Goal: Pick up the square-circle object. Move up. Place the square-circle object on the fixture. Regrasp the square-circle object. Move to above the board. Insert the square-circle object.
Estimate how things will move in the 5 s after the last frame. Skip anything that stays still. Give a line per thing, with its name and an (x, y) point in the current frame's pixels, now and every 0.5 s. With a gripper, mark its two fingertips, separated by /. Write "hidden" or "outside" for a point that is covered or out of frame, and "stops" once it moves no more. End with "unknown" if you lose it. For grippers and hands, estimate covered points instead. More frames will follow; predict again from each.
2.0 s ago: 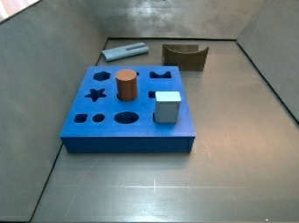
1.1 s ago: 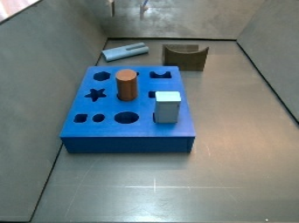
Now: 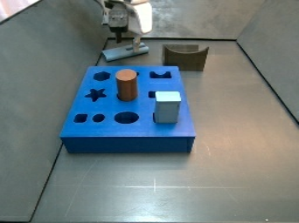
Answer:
light blue two-pronged square-circle peg: (125, 52) (125, 52) (126, 52) (126, 52) (126, 45) (125, 33) (124, 21) (121, 5) (123, 0) (135, 0) (149, 0)
gripper: (136, 52)/(121, 45) (136, 60)/(123, 51) (133, 57)/(127, 53) (132, 56)/(126, 52) (133, 55)/(127, 51) (132, 42)/(126, 38) (132, 26)/(125, 23) (130, 5)/(123, 3) outside outside outside

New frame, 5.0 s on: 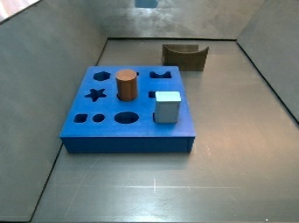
light blue two-pronged square-circle peg: (149, 0) (165, 0) (181, 0) (188, 4) (190, 11) (188, 40) (187, 49) stops
gripper: outside (172, 3)/(158, 3) (188, 6)/(173, 7) (199, 6)/(184, 7) (196, 21)/(182, 21) (193, 47)/(180, 47) (192, 54)/(180, 53) (202, 47)/(174, 46) (207, 24)/(177, 23) (198, 20)/(167, 18) (181, 19)/(150, 18)

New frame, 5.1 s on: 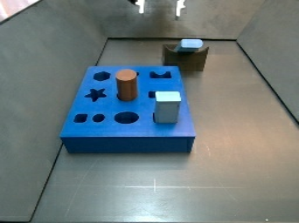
gripper: (177, 19)/(146, 17) (161, 44)/(132, 39) (159, 52)/(134, 42) (156, 54)/(138, 37) (154, 55)/(144, 31) (149, 54)/(148, 25) (146, 54)/(150, 24) (145, 54)/(148, 23) (151, 53)/(152, 22) (163, 53)/(163, 23) (172, 54)/(173, 23)

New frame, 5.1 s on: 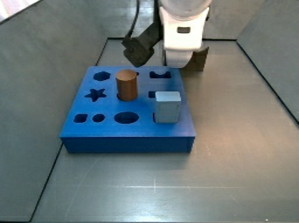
light blue two-pronged square-circle peg: hidden (187, 50) (187, 49) (191, 37) (197, 15) (193, 1) (170, 0) (142, 0) (132, 0) (135, 0) (138, 5)
gripper: (173, 54)/(174, 23) (179, 54)/(180, 24) (184, 54)/(185, 24) (189, 42)/(189, 28) (197, 19)/(196, 4) outside outside outside outside outside outside

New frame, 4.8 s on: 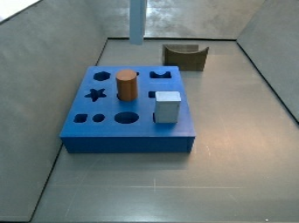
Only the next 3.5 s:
light blue two-pronged square-circle peg: (138, 0) (138, 12) (132, 30) (122, 43) (109, 53) (97, 71) (79, 77) (70, 89)
blue board with shaped holes: (128, 107) (128, 107) (128, 107) (128, 107) (128, 107) (128, 107) (127, 107) (122, 109)
pale blue rectangular block: (167, 108) (167, 108) (167, 108) (167, 108) (167, 108) (167, 108) (166, 108) (161, 109)
gripper: outside outside (146, 3)/outside (128, 13)/(114, 6) (108, 39)/(104, 29) (89, 62)/(92, 50) (68, 68)/(74, 54) (60, 88)/(67, 74)

